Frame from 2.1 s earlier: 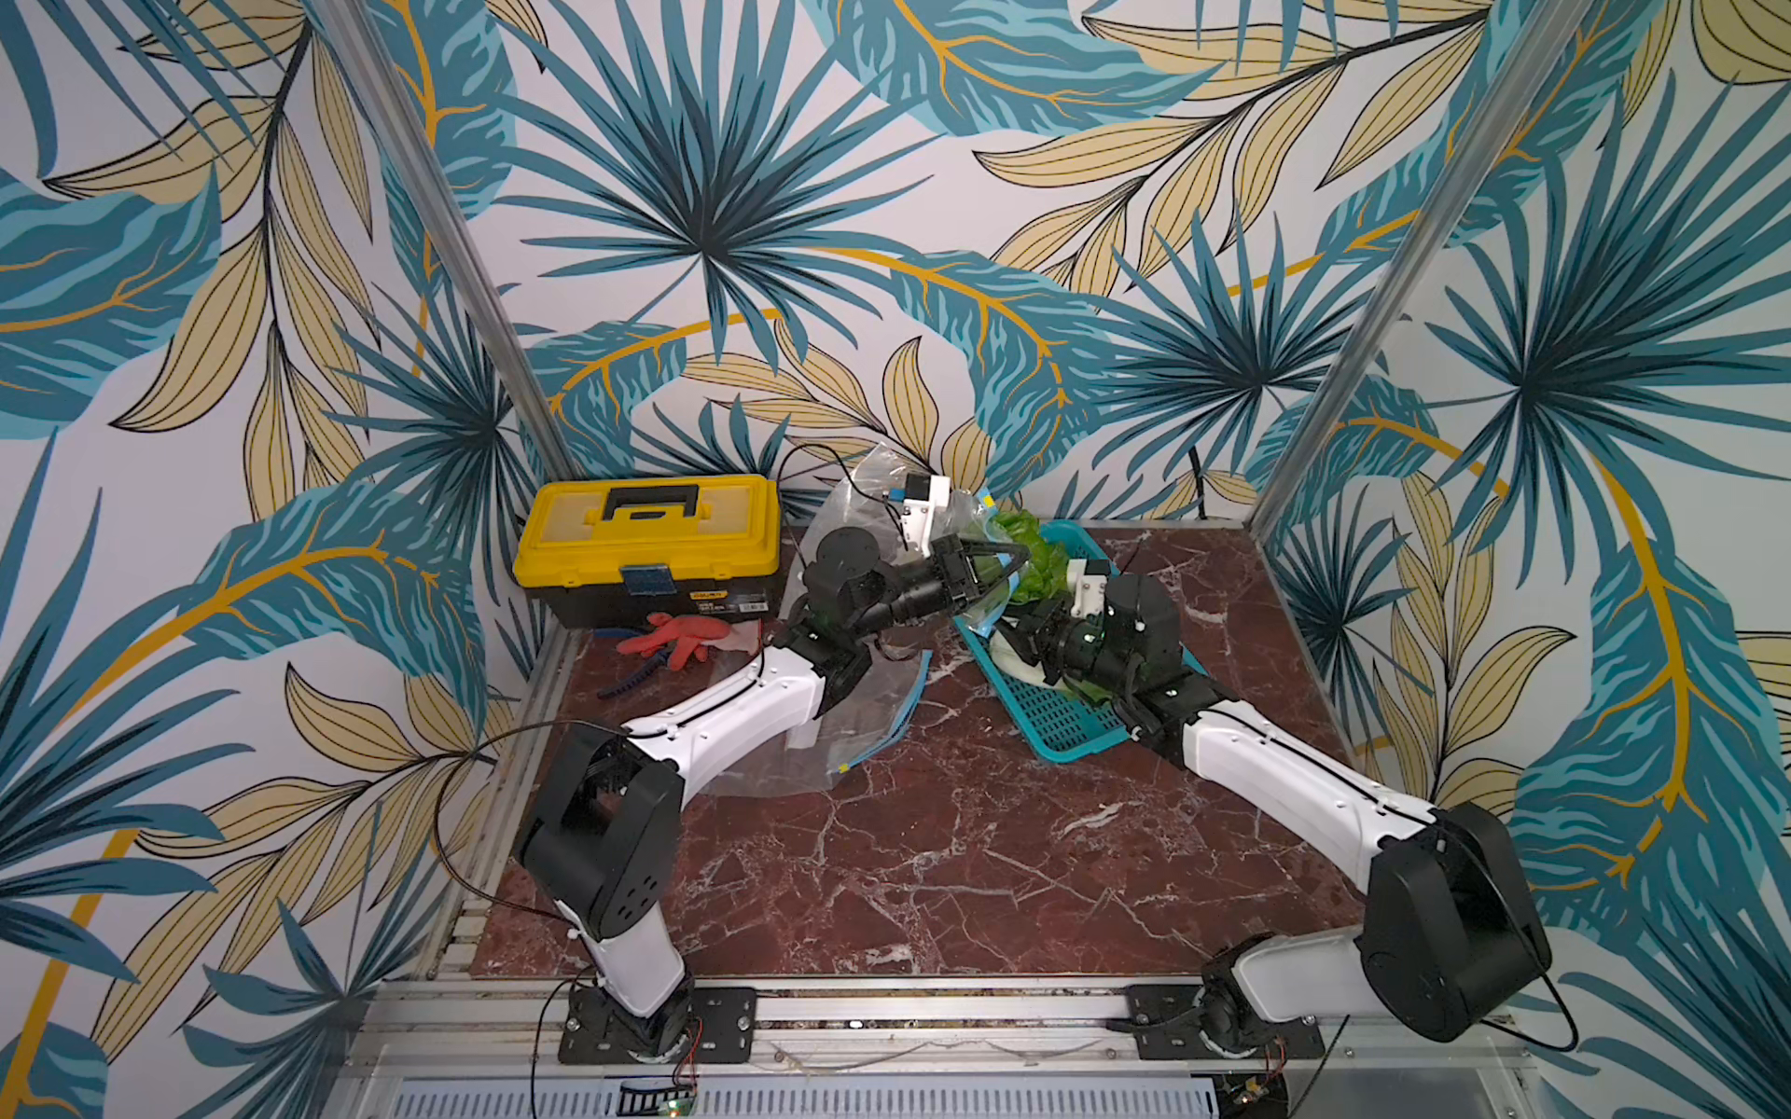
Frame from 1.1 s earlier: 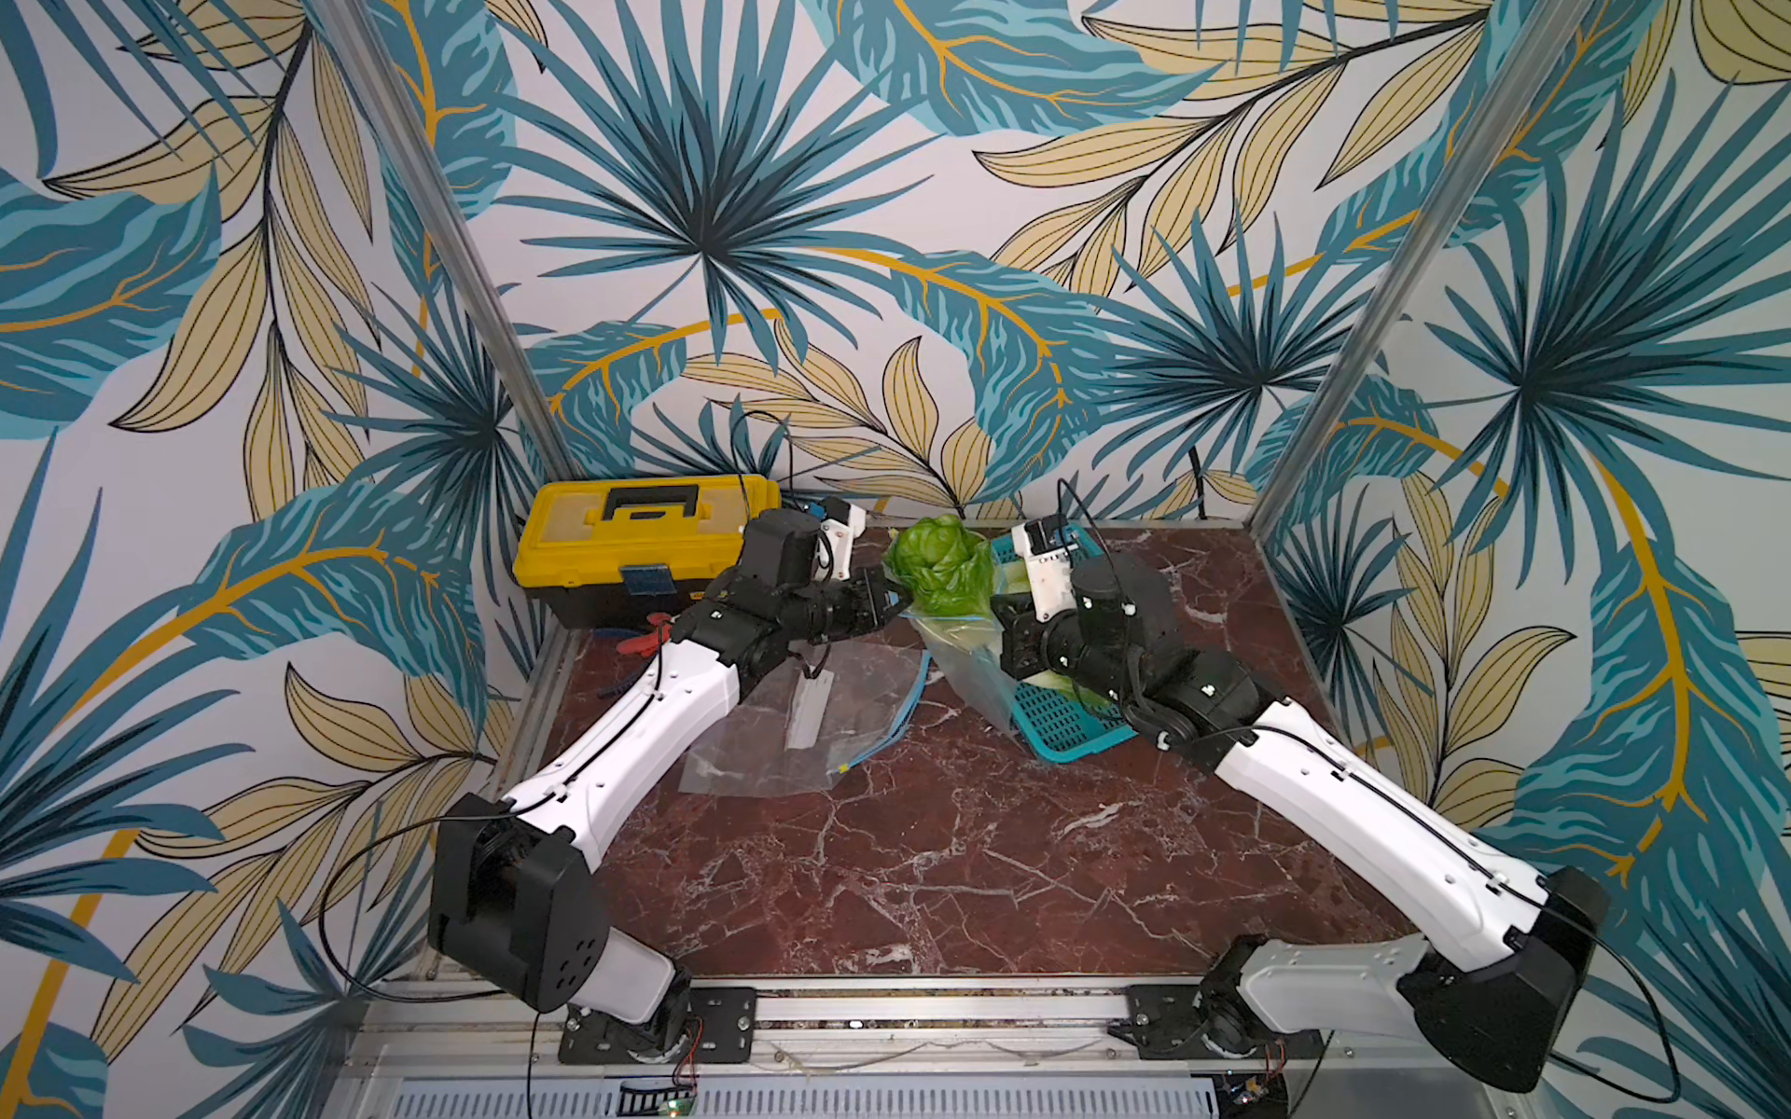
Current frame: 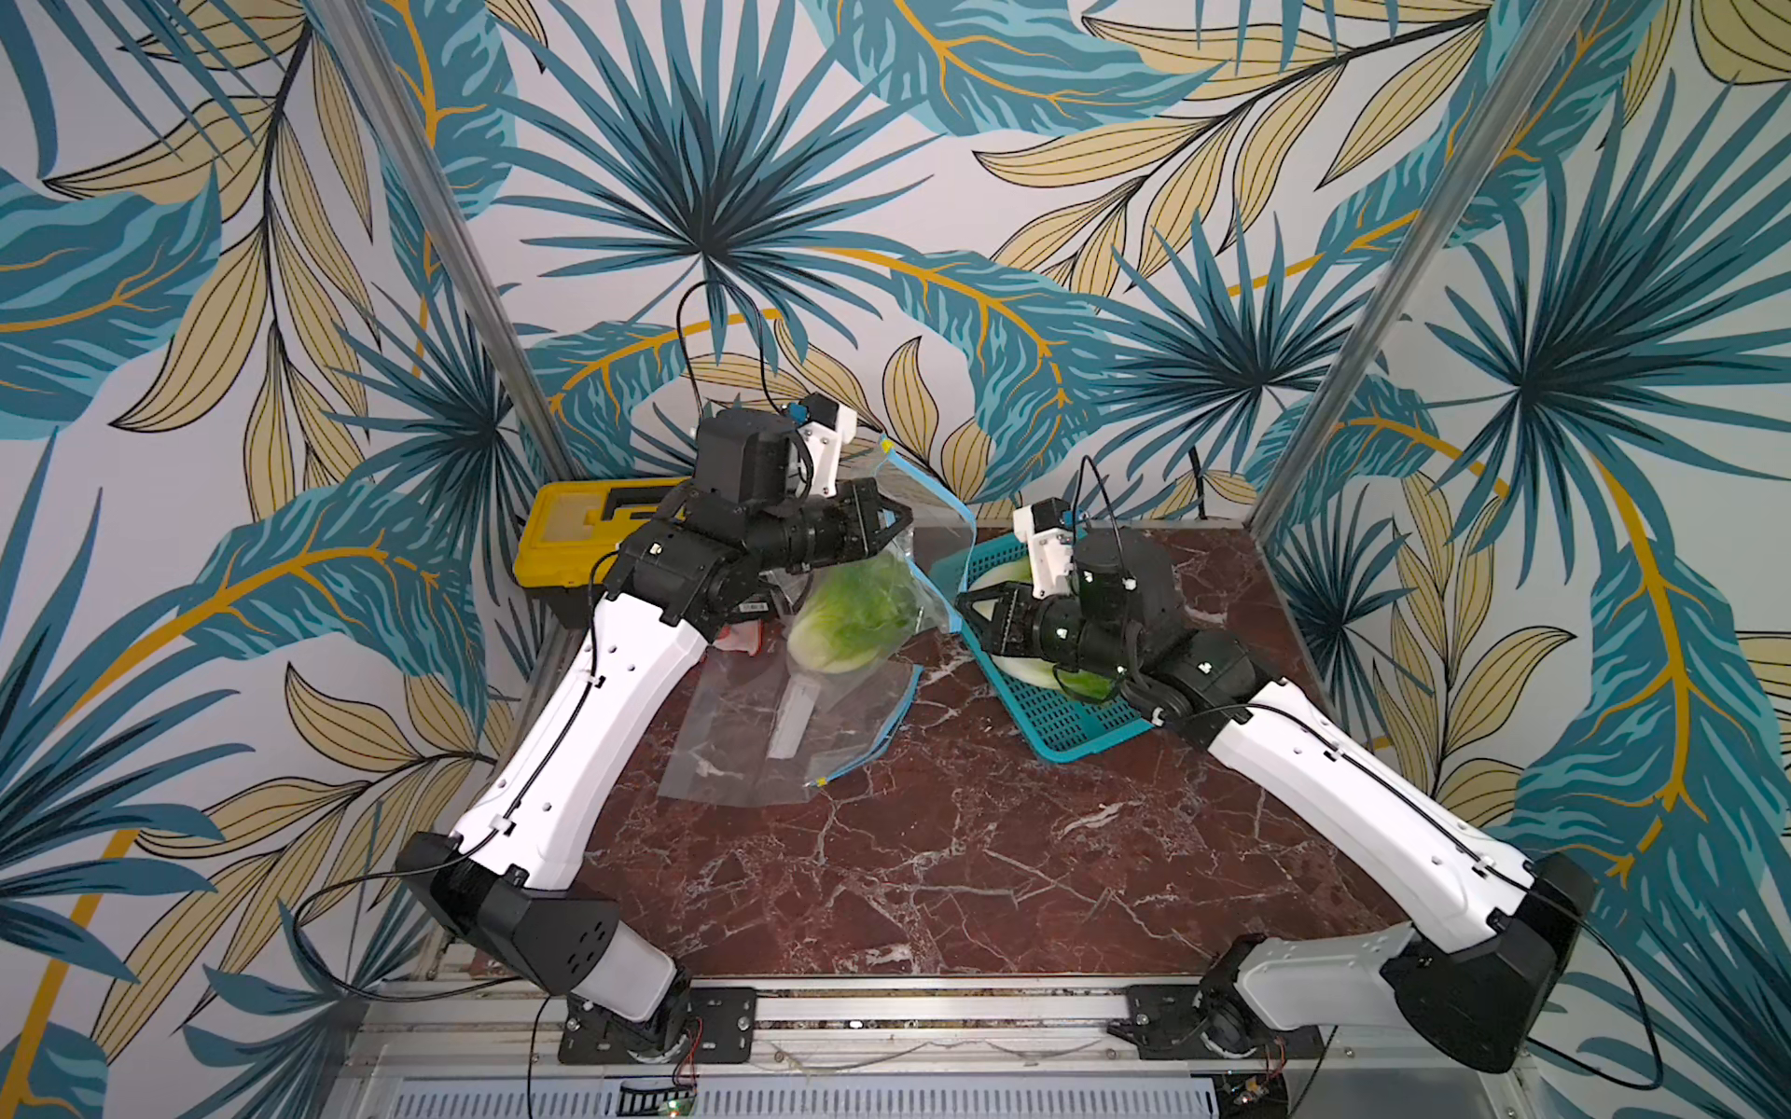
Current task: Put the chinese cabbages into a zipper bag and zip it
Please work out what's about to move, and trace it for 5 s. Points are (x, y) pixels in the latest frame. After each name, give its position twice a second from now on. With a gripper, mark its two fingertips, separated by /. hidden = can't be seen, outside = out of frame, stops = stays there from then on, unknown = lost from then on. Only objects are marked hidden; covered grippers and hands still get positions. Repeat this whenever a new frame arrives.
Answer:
chinese cabbage: (851, 615) (876, 691) (870, 691) (870, 691) (866, 692) (861, 699) (856, 705) (861, 715) (873, 727) stops
chinese cabbage: (1058, 663) (1055, 660) (1055, 660) (1059, 631) (1054, 567) (1008, 616) (962, 666) (954, 686) (972, 687) (990, 688) (960, 706)
clear zipper bag: (873, 568) (893, 671) (890, 677) (890, 676) (888, 676) (880, 685) (871, 693) (874, 701) (884, 709) stops
left gripper: (912, 515)/(912, 523) (901, 601)/(898, 610) (926, 599)/(923, 607) (928, 598)/(925, 606) (925, 598)/(923, 606) (935, 606)/(932, 615) (945, 615)/(942, 623) (949, 619)/(946, 628) stops
right gripper: (957, 596)/(960, 607) (1061, 607)/(1094, 666) (1072, 632)/(1089, 694) (1081, 607)/(1082, 660) (1087, 549)/(1071, 588) (1038, 592)/(1026, 631) (988, 635)/(981, 674) (977, 656)/(973, 690) (992, 663)/(990, 688) (1007, 670)/(1007, 686) (974, 680)/(977, 694)

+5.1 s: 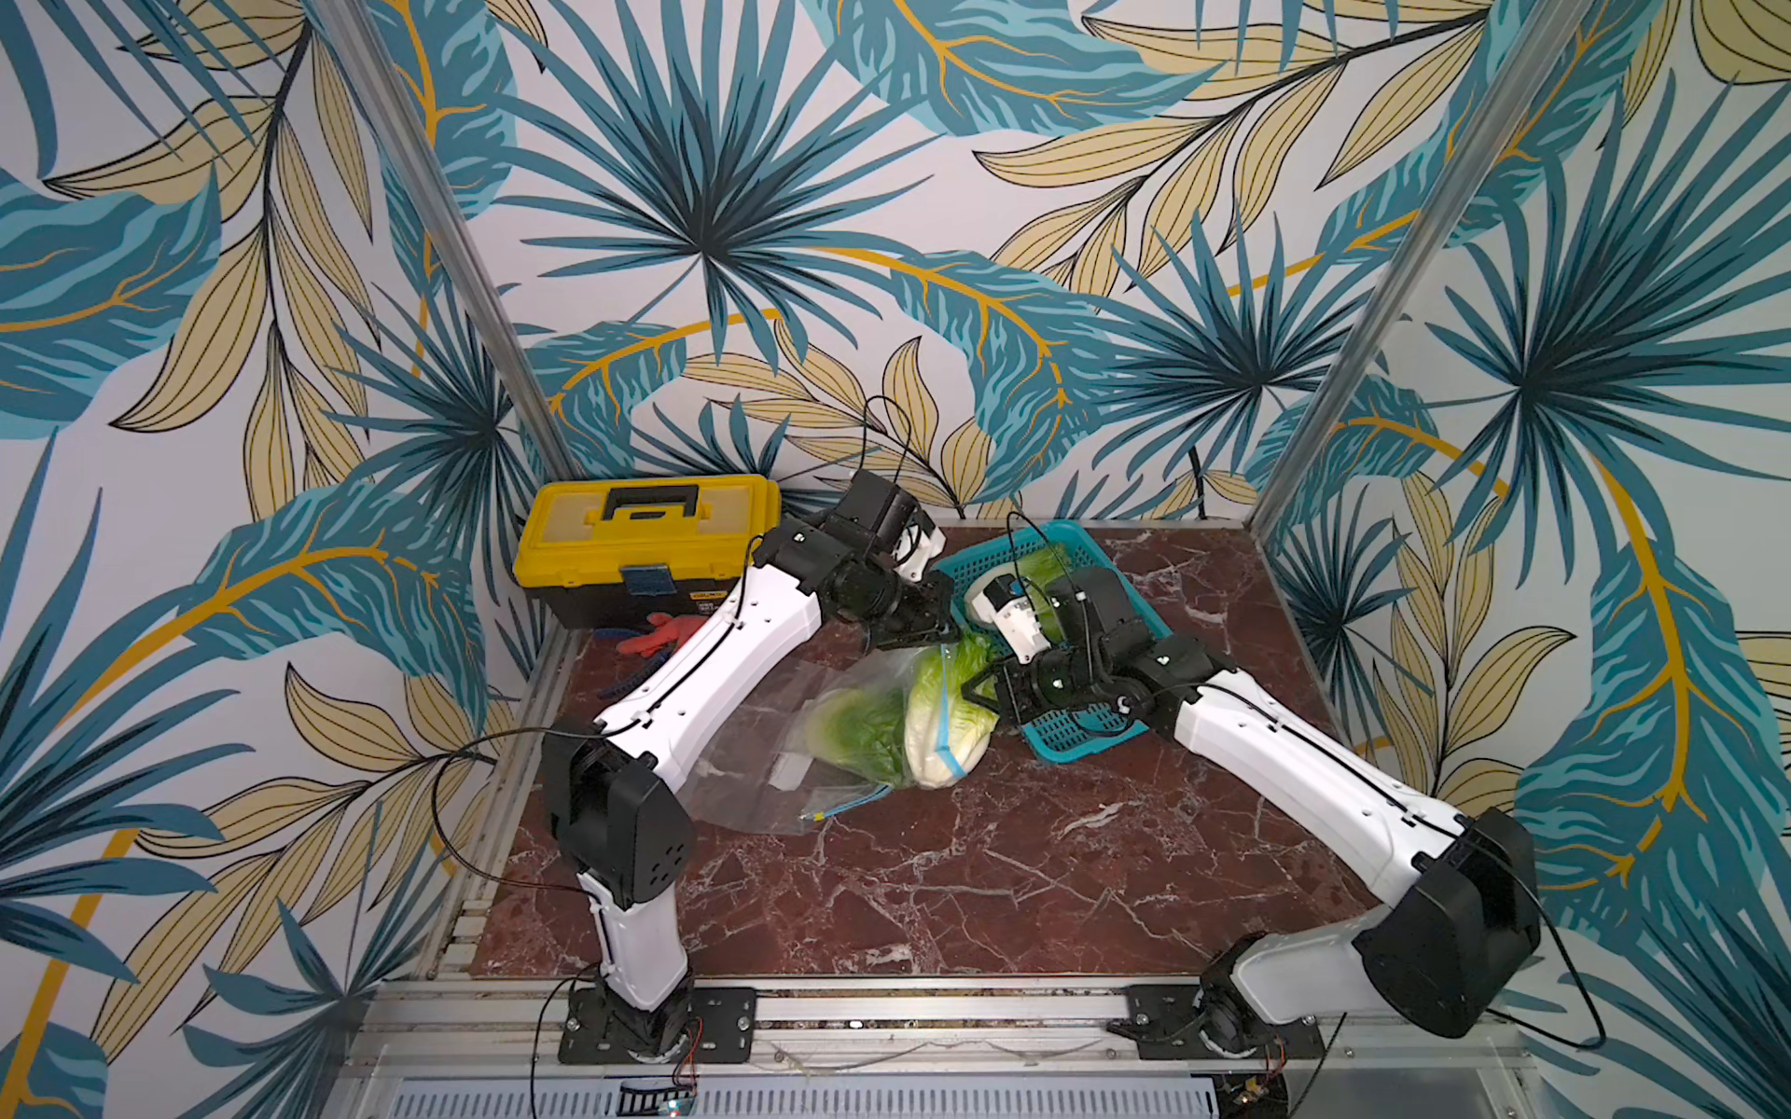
chinese cabbage: (870, 733) (890, 674) (896, 661) (891, 662) (886, 649) (858, 606) (901, 621) (901, 647) (901, 652) (885, 658) (865, 667)
chinese cabbage: (951, 711) (909, 688) (937, 649) (964, 627) (963, 625) (952, 623) (982, 651) (968, 687) (960, 694) (936, 698) (905, 704)
clear zipper bag: (879, 719) (890, 674) (894, 655) (892, 648) (894, 640) (883, 615) (909, 631) (907, 665) (907, 674) (891, 680) (871, 687)
left gripper: (957, 629)/(954, 638) (946, 621)/(943, 629) (938, 579)/(937, 587) (949, 563)/(949, 571) (963, 564)/(963, 572) (983, 566)/(983, 575) (1007, 600)/(1007, 608) (1007, 634)/(1005, 642) (971, 666)/(966, 674) (949, 672)/(943, 681) (931, 680)/(926, 689)
right gripper: (966, 683)/(968, 697) (923, 680)/(926, 694) (971, 630)/(978, 647) (1028, 613)/(1043, 642) (1003, 631)/(1021, 663) (985, 650)/(1005, 677) (1030, 663)/(1043, 691) (1032, 663)/(1051, 705) (1019, 663)/(1041, 702) (984, 671)/(1000, 703) (941, 682)/(949, 704)

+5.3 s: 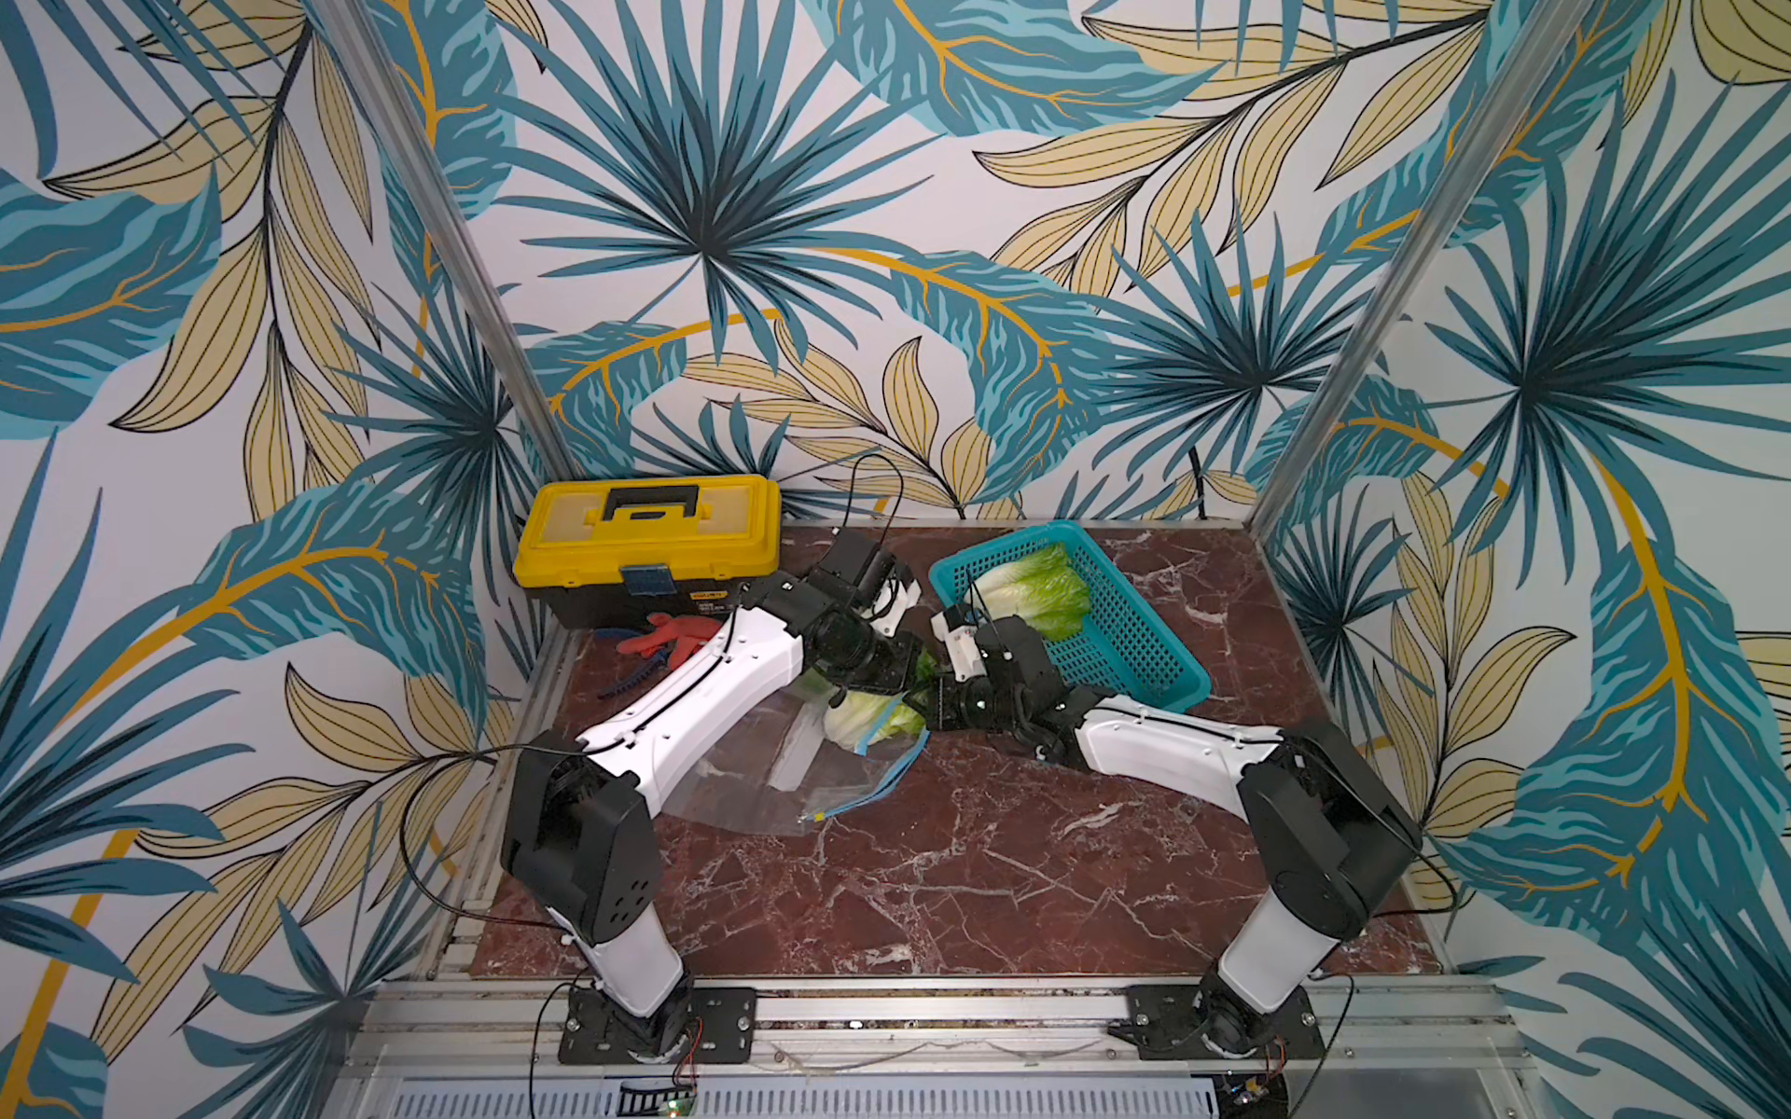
chinese cabbage: (854, 671) (865, 613) (840, 601) (828, 590) (828, 590) (828, 590) (827, 594) (811, 631) (789, 724) (857, 721) (887, 723)
chinese cabbage: (887, 708) (898, 632) (882, 621) (876, 601) (873, 598) (873, 593) (871, 590) (854, 585) (828, 606) (870, 589) (907, 585)
clear zipper bag: (859, 691) (865, 624) (851, 610) (845, 587) (845, 584) (842, 582) (837, 586) (820, 620) (799, 693) (861, 692) (895, 697)
clear zipper bag: (795, 750) (795, 750) (795, 750) (795, 750) (795, 750) (795, 750) (795, 750) (796, 756) (806, 774) (834, 781) (851, 786)
left gripper: (921, 685)/(915, 694) (935, 621)/(932, 629) (932, 663)/(926, 671) (840, 688)/(825, 691) (832, 671)/(814, 673) (834, 655)/(814, 655) (838, 655)/(820, 656) (859, 662)/(847, 668) (874, 629)/(868, 638) (893, 601)/(887, 612) (915, 588)/(909, 600)
right gripper: (915, 688)/(918, 705) (929, 627)/(932, 641) (912, 646)/(918, 663) (887, 615)/(895, 632) (884, 615)/(892, 629) (882, 610)/(890, 624) (878, 606)/(886, 620) (865, 591)/(873, 608) (888, 584)/(895, 609) (933, 581)/(950, 606) (950, 581)/(975, 608)

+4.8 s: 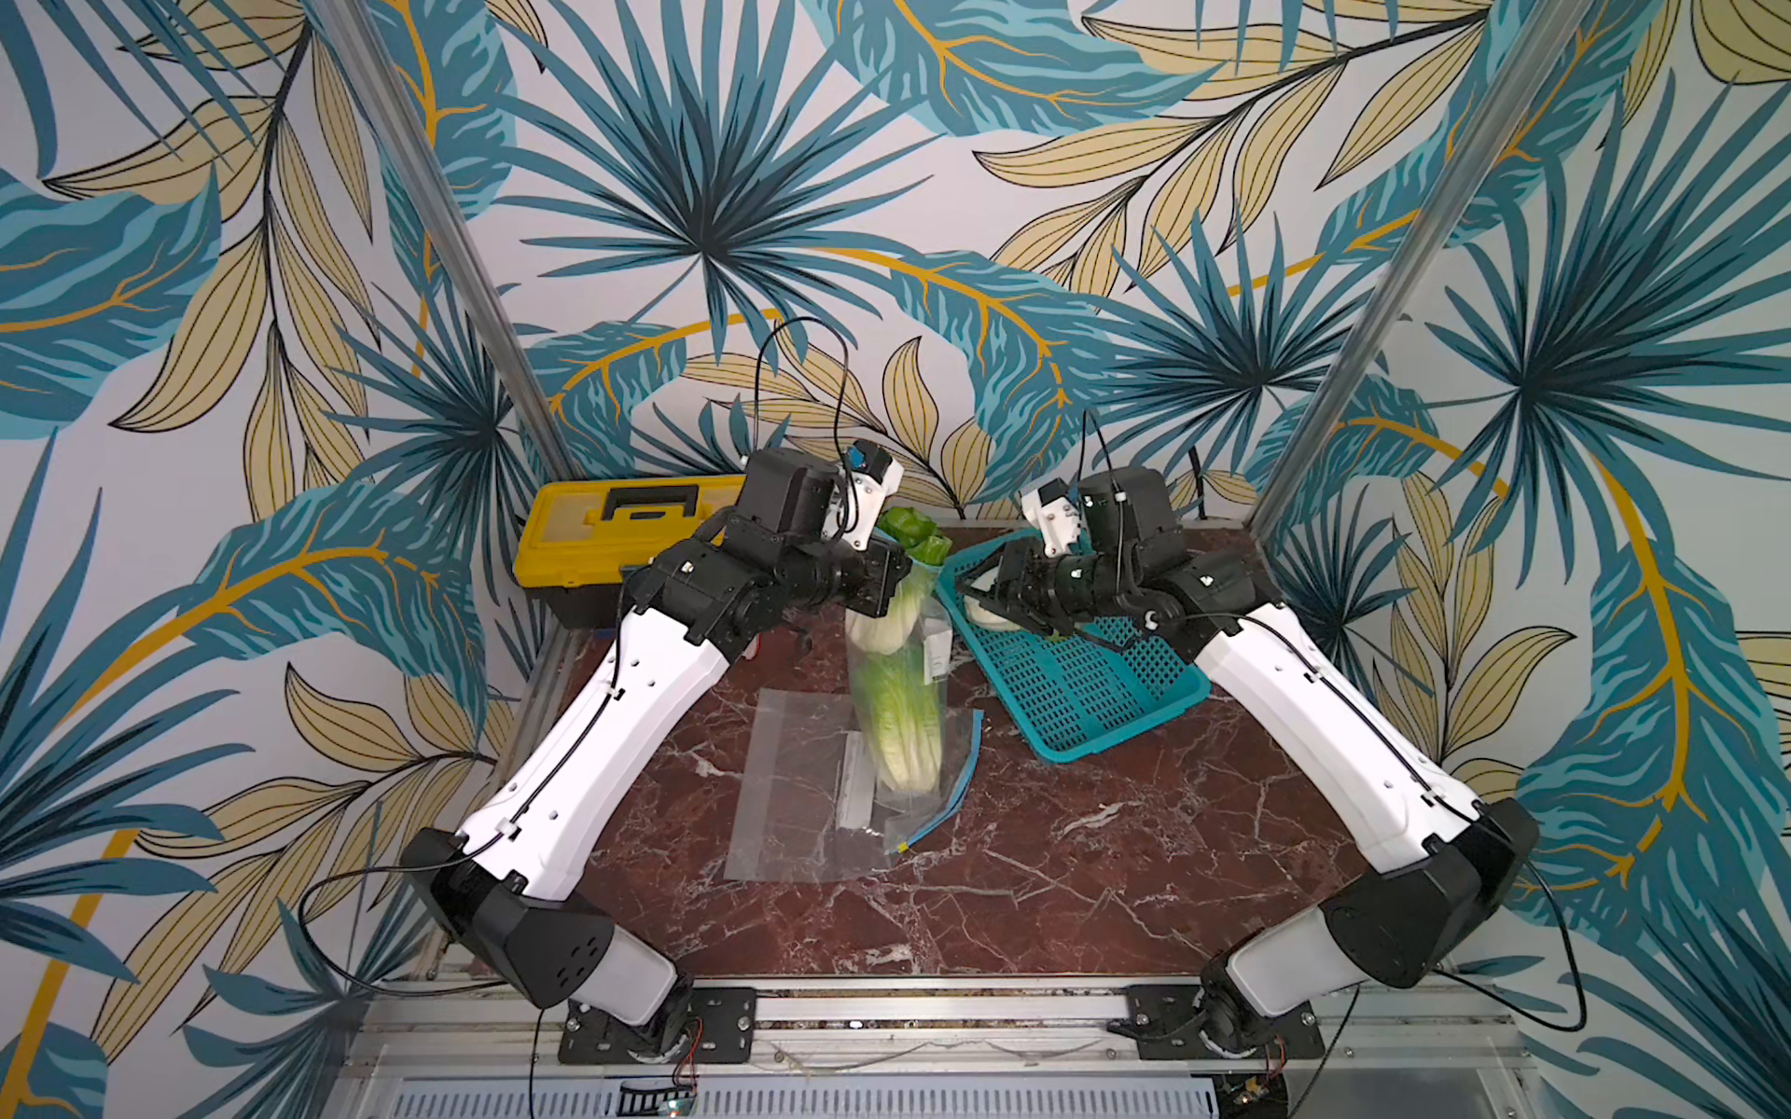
chinese cabbage: (898, 719) (899, 723) (925, 727) (928, 722) (932, 703) (942, 706) (927, 702) (896, 697) (882, 726) (868, 755) (922, 747)
chinese cabbage: (895, 579) (911, 590) (914, 595) (915, 589) (908, 599) (913, 624) (916, 624) (913, 620) (917, 654) (921, 688) (943, 678)
clear zipper bag: (898, 691) (904, 698) (922, 700) (925, 690) (921, 664) (925, 664) (918, 651) (904, 634) (904, 669) (904, 705) (936, 693)
left gripper: (904, 585)/(898, 596) (926, 593)/(921, 604) (936, 596)/(930, 607) (930, 589)/(925, 600) (882, 582)/(876, 595) (869, 600)/(865, 613) (884, 591)/(881, 601) (891, 566)/(888, 575) (896, 585)/(893, 594) (901, 604)/(898, 613) (933, 602)/(932, 611)
right gripper: (960, 579)/(982, 604) (947, 580)/(971, 610) (948, 575)/(969, 606) (942, 555)/(960, 580) (951, 587)/(959, 601) (958, 616)/(961, 624) (958, 589)/(961, 597) (962, 563)/(965, 571) (971, 593)/(975, 602) (979, 624)/(985, 632) (959, 602)/(967, 614)

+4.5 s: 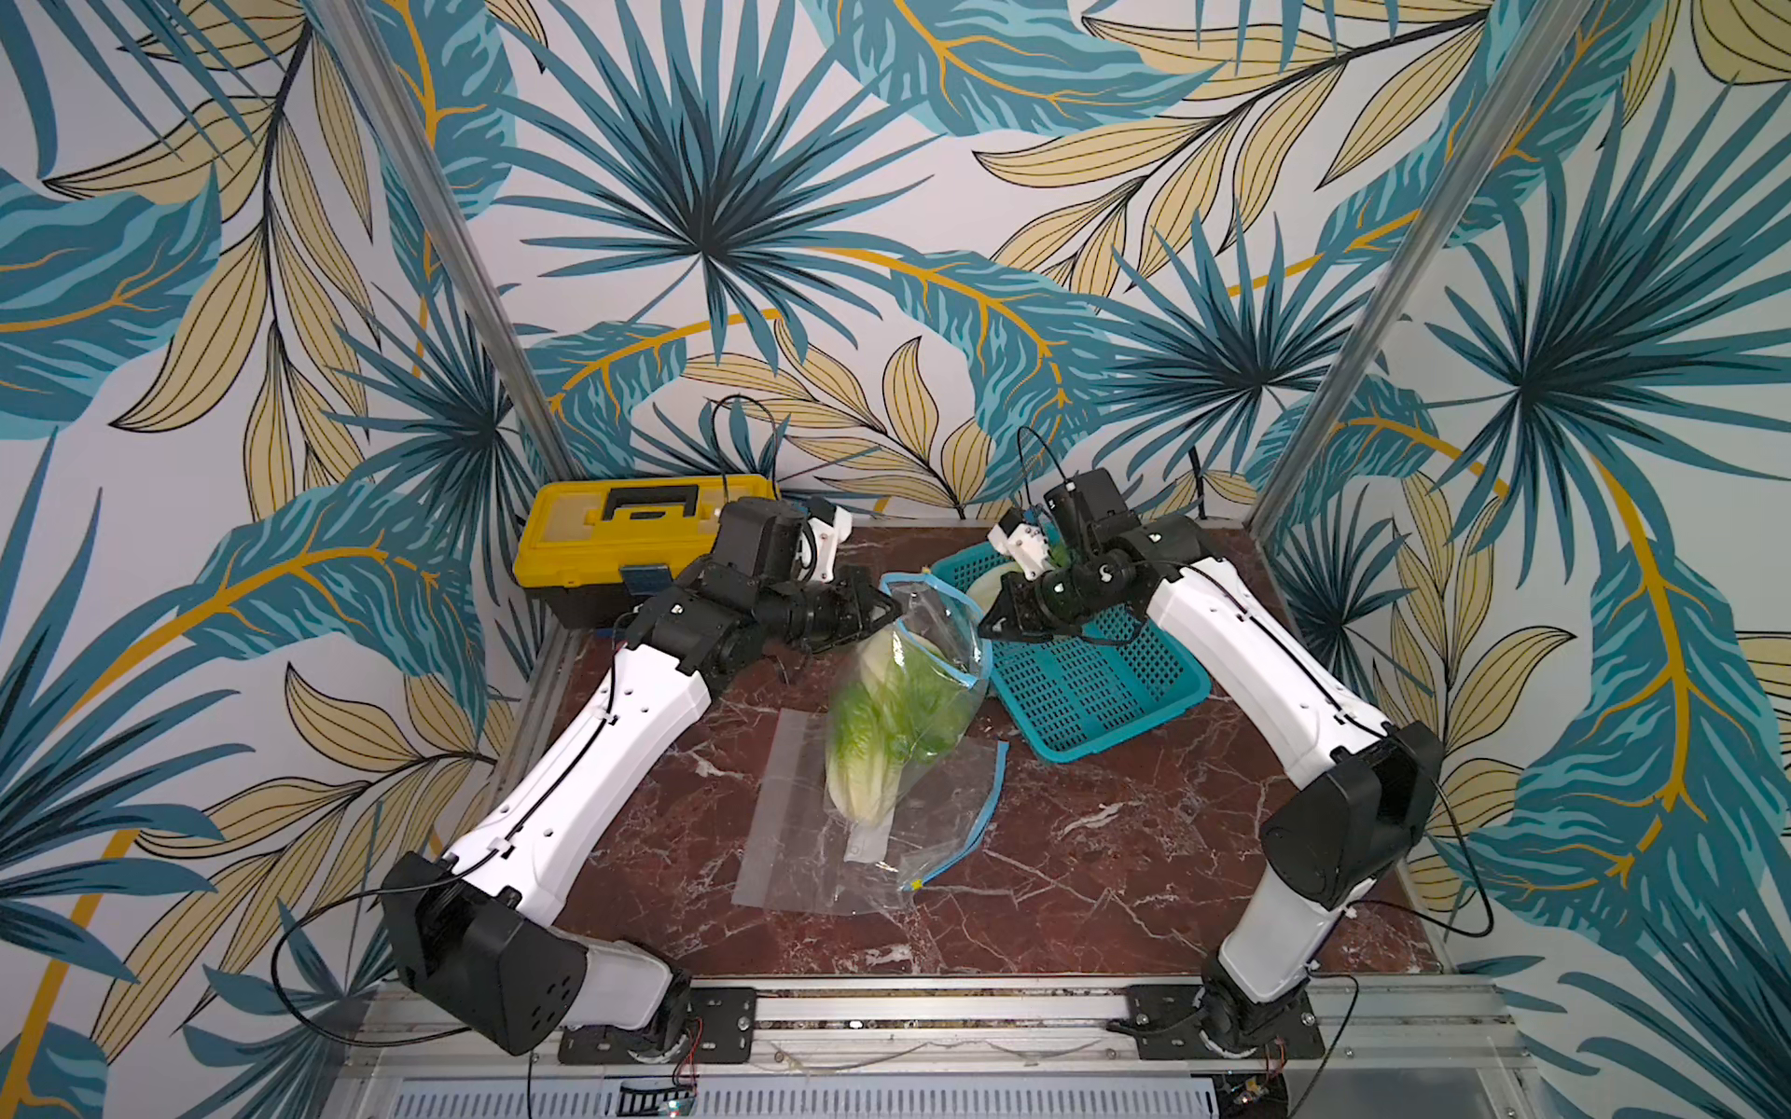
chinese cabbage: (868, 755) (922, 747) (942, 743) (940, 741) (944, 738) (946, 719) (952, 734) (957, 749) (926, 740) (870, 714) (814, 688)
chinese cabbage: (921, 688) (943, 678) (955, 674) (960, 674) (960, 665) (946, 646) (941, 660) (937, 674) (917, 671) (886, 657) (856, 643)
clear zipper bag: (904, 705) (936, 693) (951, 686) (954, 683) (953, 680) (946, 655) (946, 664) (946, 673) (928, 668) (898, 653) (868, 638)
left gripper: (901, 604)/(898, 613) (933, 602)/(932, 611) (953, 598)/(953, 607) (966, 593)/(966, 601) (946, 575)/(943, 593) (837, 515)/(814, 579) (845, 531)/(831, 580) (853, 547)/(847, 581) stops

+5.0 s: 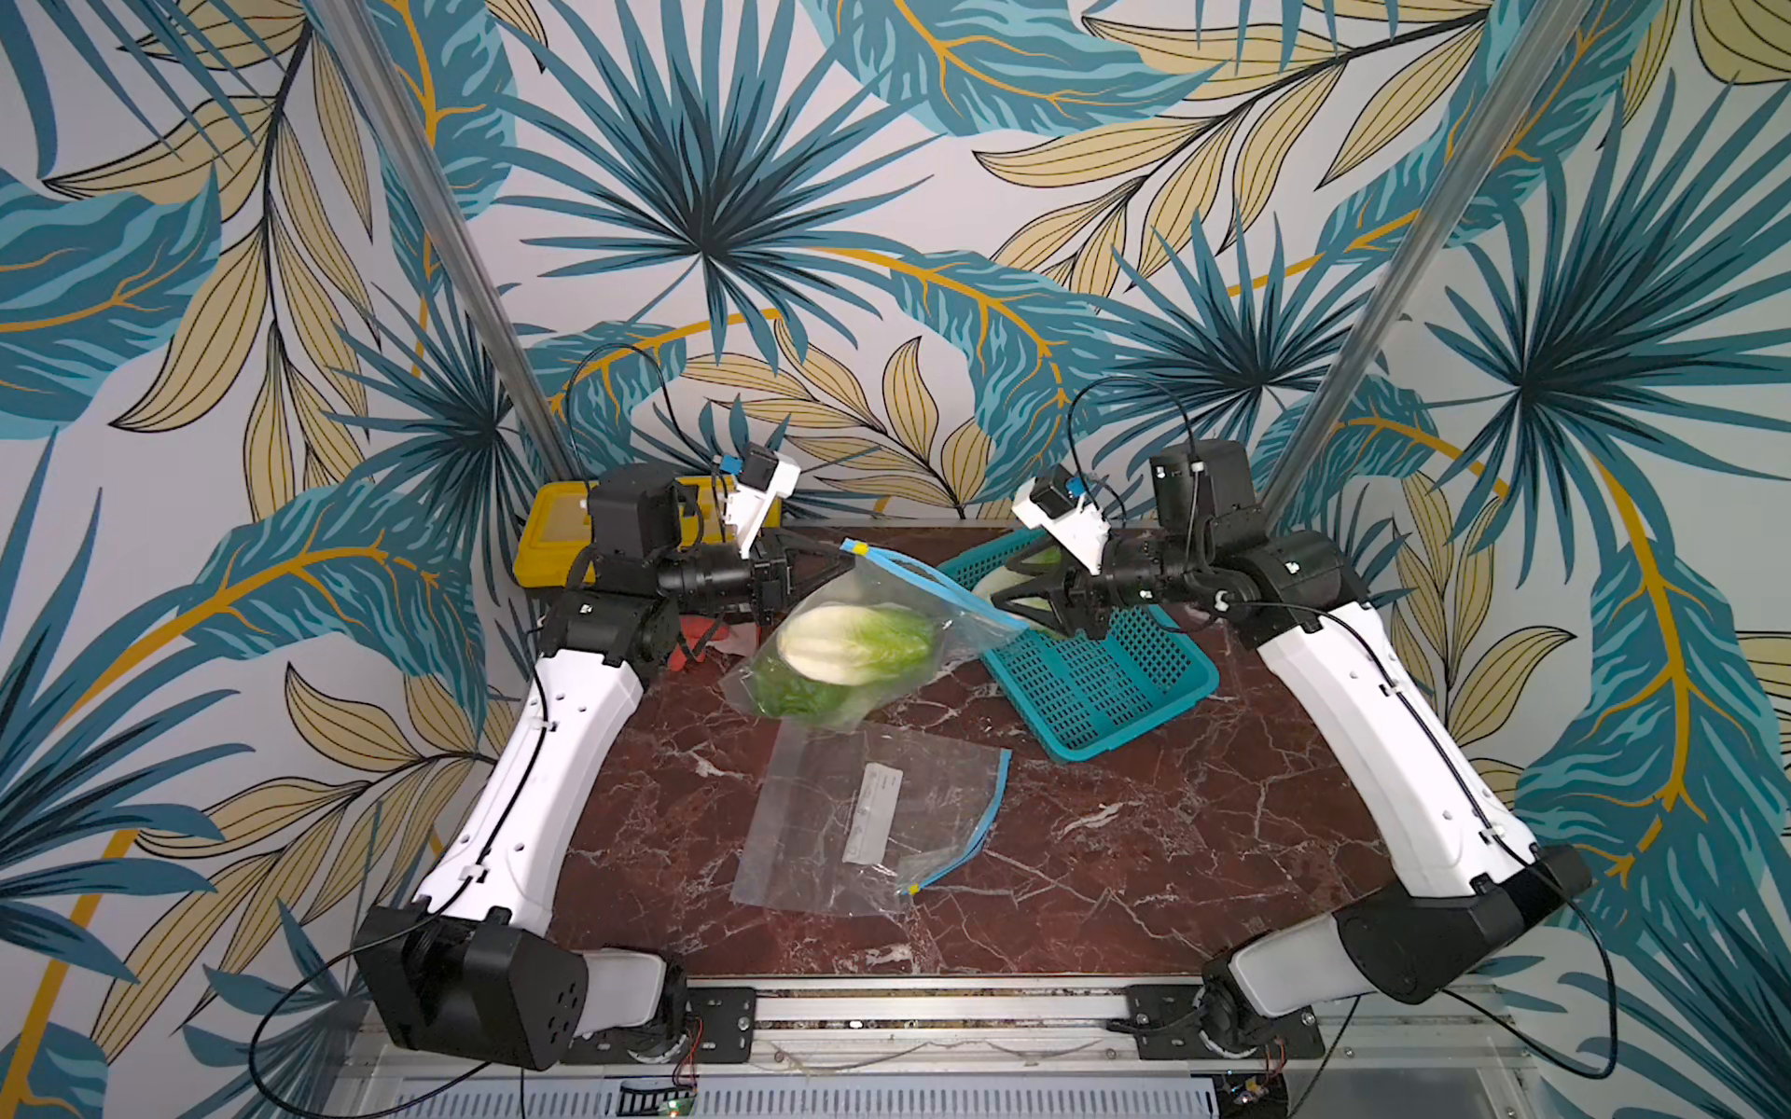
chinese cabbage: (814, 688) (882, 732) (887, 737) (866, 727) (868, 730) (868, 730) (868, 730) (866, 729) (856, 724) (817, 727) (754, 746)
chinese cabbage: (856, 643) (904, 671) (912, 684) (903, 685) (907, 685) (907, 685) (907, 685) (906, 685) (894, 683) (850, 682) (777, 686)
clear zipper bag: (868, 638) (906, 672) (917, 683) (913, 682) (915, 685) (915, 685) (915, 685) (915, 684) (904, 677) (857, 675) (781, 689)
left gripper: (851, 548)/(848, 568) (869, 568)/(866, 580) (877, 582)/(875, 590) (881, 587)/(878, 596) (884, 587)/(882, 596) (884, 587)/(882, 596) (884, 587)/(882, 596) (883, 586)/(880, 595) (867, 579)/(864, 587) (821, 571)/(819, 579) (762, 571)/(760, 580)
right gripper: (991, 593)/(996, 604) (921, 573)/(926, 584) (889, 573)/(894, 585) (885, 583)/(891, 594) (889, 582)/(895, 594) (893, 579)/(898, 590) (893, 579)/(898, 590) (892, 579)/(897, 590) (904, 588)/(910, 599) (923, 610)/(929, 621) (913, 630)/(923, 643)

